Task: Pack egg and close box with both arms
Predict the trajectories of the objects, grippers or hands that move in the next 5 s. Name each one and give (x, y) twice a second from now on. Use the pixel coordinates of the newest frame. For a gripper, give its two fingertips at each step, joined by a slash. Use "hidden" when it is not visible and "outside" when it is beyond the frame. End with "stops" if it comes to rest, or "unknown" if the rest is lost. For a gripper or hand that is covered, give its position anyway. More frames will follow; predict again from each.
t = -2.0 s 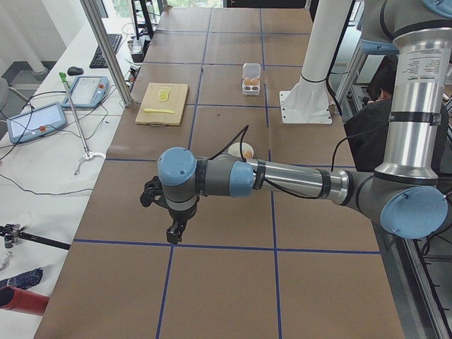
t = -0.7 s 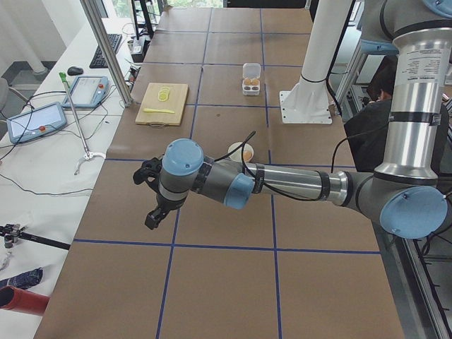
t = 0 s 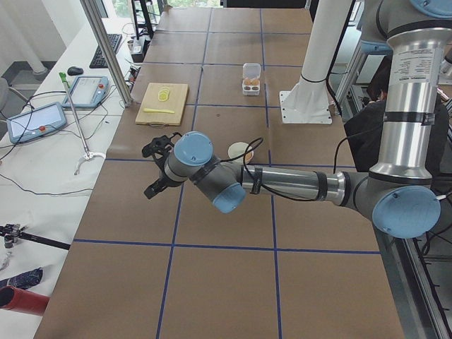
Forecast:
robot's left gripper: (151, 195)/(172, 180) (185, 164)/(204, 152) (214, 152)/(228, 145) (227, 153)/(240, 147) (229, 155)/(241, 150) (232, 154)/(243, 149) (236, 154)/(247, 149) (238, 156)/(249, 152) stops

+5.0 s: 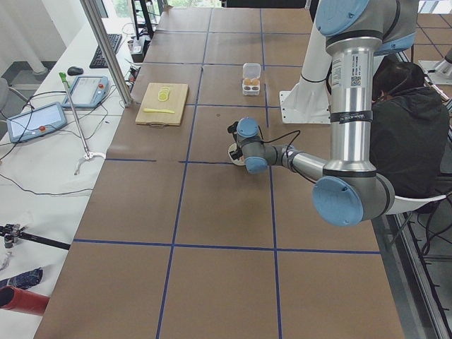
robot's left gripper: (238, 159)/(249, 154) (238, 159)/(249, 154) (237, 155)/(245, 152) (235, 143)/(243, 140) (233, 119)/(241, 115) (229, 94)/(236, 88) (238, 76)/(245, 71) (242, 75)/(249, 72) (245, 77)/(252, 74) stops

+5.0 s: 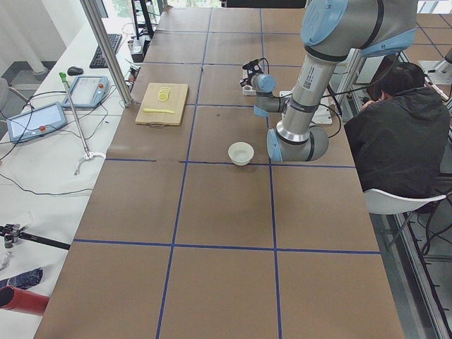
robot's left gripper: (244, 80)/(250, 76) (246, 79)/(252, 76) (245, 79)/(254, 75) (243, 80)/(256, 73) (235, 75)/(249, 68) (213, 85)/(227, 77) (169, 101)/(186, 95) (140, 172)/(162, 163) (166, 262)/(184, 238) (199, 270)/(209, 242) (195, 264)/(206, 236)
robot's right gripper: (220, 7)/(218, 2) (220, 7)/(218, 2) (220, 7)/(218, 2) (221, 7)/(218, 2) (221, 7)/(218, 2) (220, 7)/(218, 1) (220, 7)/(218, 1) (220, 7)/(218, 1) (221, 7)/(219, 3) (225, 18)/(222, 13) (231, 38)/(232, 35)

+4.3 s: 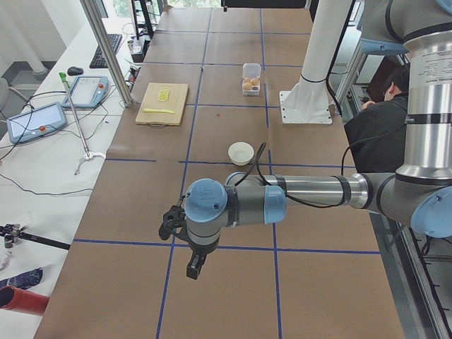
brown egg: (248, 86) (248, 86) (248, 86) (248, 86) (248, 86) (248, 86) (248, 86) (248, 86) (243, 87) (240, 87) (238, 87)
clear plastic egg box: (251, 80) (251, 80) (251, 80) (251, 80) (251, 83) (251, 85) (251, 85) (251, 85) (247, 85) (244, 86) (242, 86)
robot's left gripper: (196, 271)/(208, 243) (197, 267)/(208, 238) (192, 257)/(204, 230) (188, 253)/(201, 226) (186, 250)/(199, 223) (186, 245)/(199, 219) stops
robot's right gripper: (223, 12)/(220, 7) (229, 30)/(228, 26) (238, 51)/(238, 49) (246, 68)/(246, 66) (248, 73)/(248, 73) (256, 76)/(256, 76) (267, 81)/(267, 81) (264, 85)/(264, 85) (257, 83)/(257, 83) (252, 85)/(252, 85) (252, 81)/(252, 81)

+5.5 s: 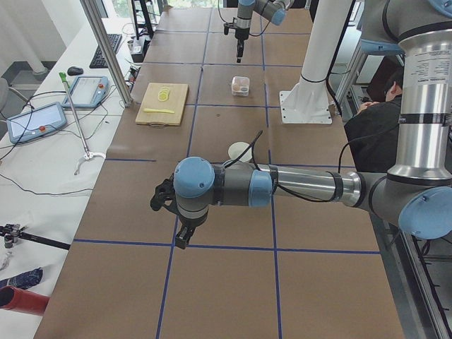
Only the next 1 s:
robot's left gripper: (186, 241)/(200, 216) (185, 242)/(199, 216) (190, 250)/(202, 224)
robot's right gripper: (237, 61)/(237, 56) (218, 29)/(216, 23) (218, 10)/(216, 3)

